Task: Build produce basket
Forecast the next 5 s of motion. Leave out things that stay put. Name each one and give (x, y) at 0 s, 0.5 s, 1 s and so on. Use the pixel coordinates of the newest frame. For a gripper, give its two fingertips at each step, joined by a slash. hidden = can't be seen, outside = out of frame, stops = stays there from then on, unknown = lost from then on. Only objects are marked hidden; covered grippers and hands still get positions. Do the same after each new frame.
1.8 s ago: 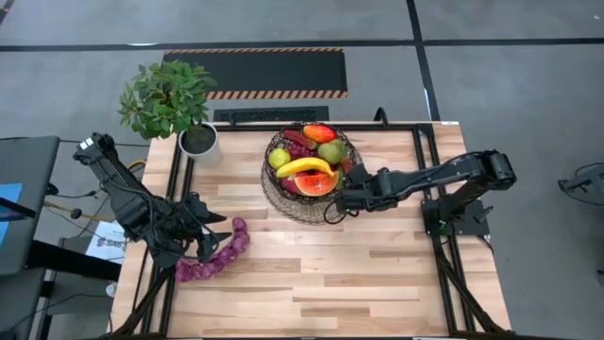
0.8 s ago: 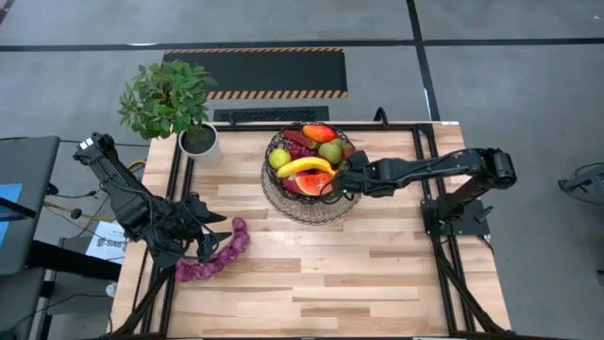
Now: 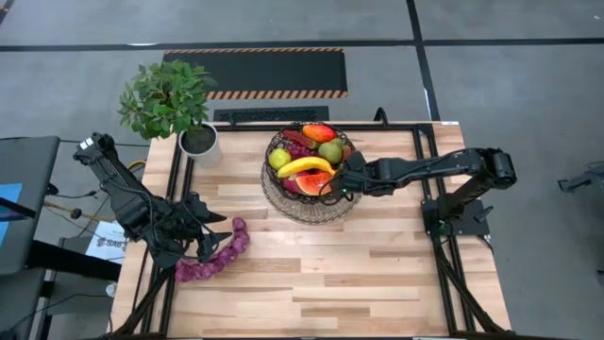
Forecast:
string of purple onions: (213, 257) (213, 257) (213, 257) (213, 257) (213, 257) (213, 257) (213, 257) (212, 257) (212, 258) (218, 261) (227, 268)
robot's left gripper: (227, 219)/(232, 233) (226, 219)/(231, 233) (226, 220)/(232, 233) (226, 220)/(232, 233) (226, 220)/(231, 233) (225, 224)/(230, 238) (218, 215)/(224, 227) stops
robot's right gripper: (344, 176)/(356, 170) (349, 172)/(352, 170) (354, 173)/(355, 172) (356, 171)/(356, 171) (350, 174)/(351, 174) (323, 181)/(325, 179) (269, 232)/(272, 214) (232, 251)/(231, 233) (239, 253)/(236, 236) (242, 251)/(241, 237) (257, 265)/(256, 252)

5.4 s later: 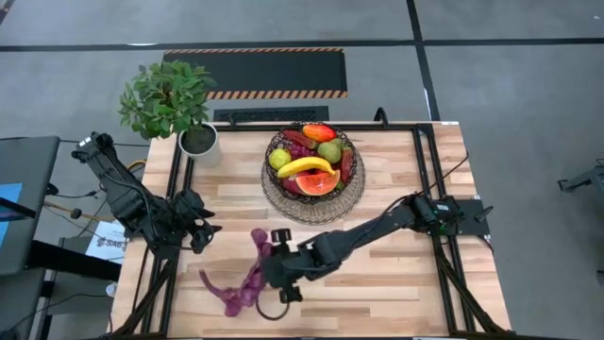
string of purple onions: (243, 280) (249, 293) (255, 305) (268, 256) (298, 203) (306, 174) (314, 130) (337, 113) (338, 130) (326, 147) (315, 163)
robot's right gripper: (268, 274)/(267, 260) (273, 277)/(272, 262) (285, 305)/(283, 288) (293, 260)/(297, 244) (323, 209)/(332, 195) (327, 188)/(337, 176) (332, 147)/(345, 138) (355, 129)/(369, 121) (352, 147)/(365, 142) (328, 158)/(339, 153) (321, 179)/(331, 172)

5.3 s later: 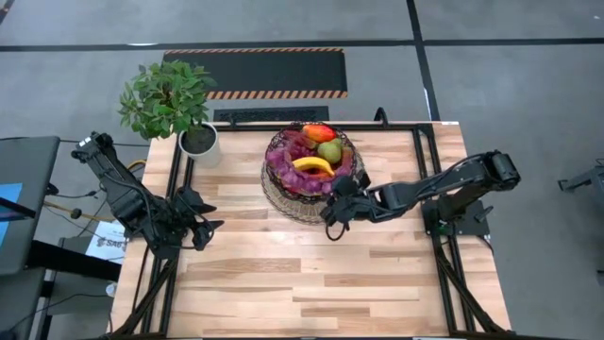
robot's right gripper: (323, 190)/(331, 181) (330, 189)/(337, 179) (333, 192)/(337, 180) (336, 193)/(341, 181) (332, 191)/(337, 175) (306, 190)/(312, 172) (281, 196)/(285, 179) (287, 182)/(293, 166) stops

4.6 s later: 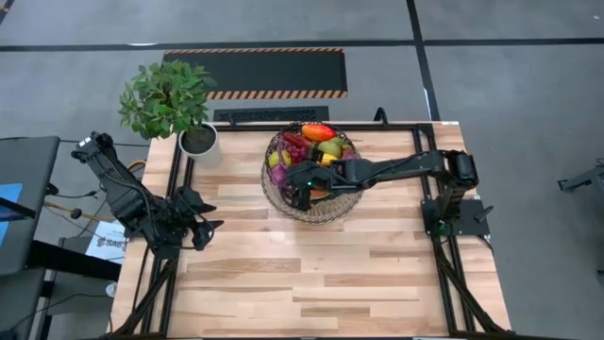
robot's left gripper: (217, 209)/(223, 221) (217, 209)/(223, 221) (217, 208)/(223, 220) (217, 207)/(224, 219) (220, 200)/(227, 213) (224, 210)/(226, 226) (217, 218)/(213, 233) (204, 254)/(189, 267) (196, 259)/(179, 271) (209, 259)/(195, 272) (210, 258)/(197, 271)
robot's right gripper: (287, 184)/(292, 169) (290, 186)/(296, 170) (289, 189)/(295, 166) (300, 178)/(308, 154) (346, 184)/(354, 161) (354, 191)/(363, 169) (369, 194)/(373, 173) (376, 206)/(374, 186) (399, 186)/(396, 165) (381, 194)/(382, 176) (378, 197)/(380, 179)

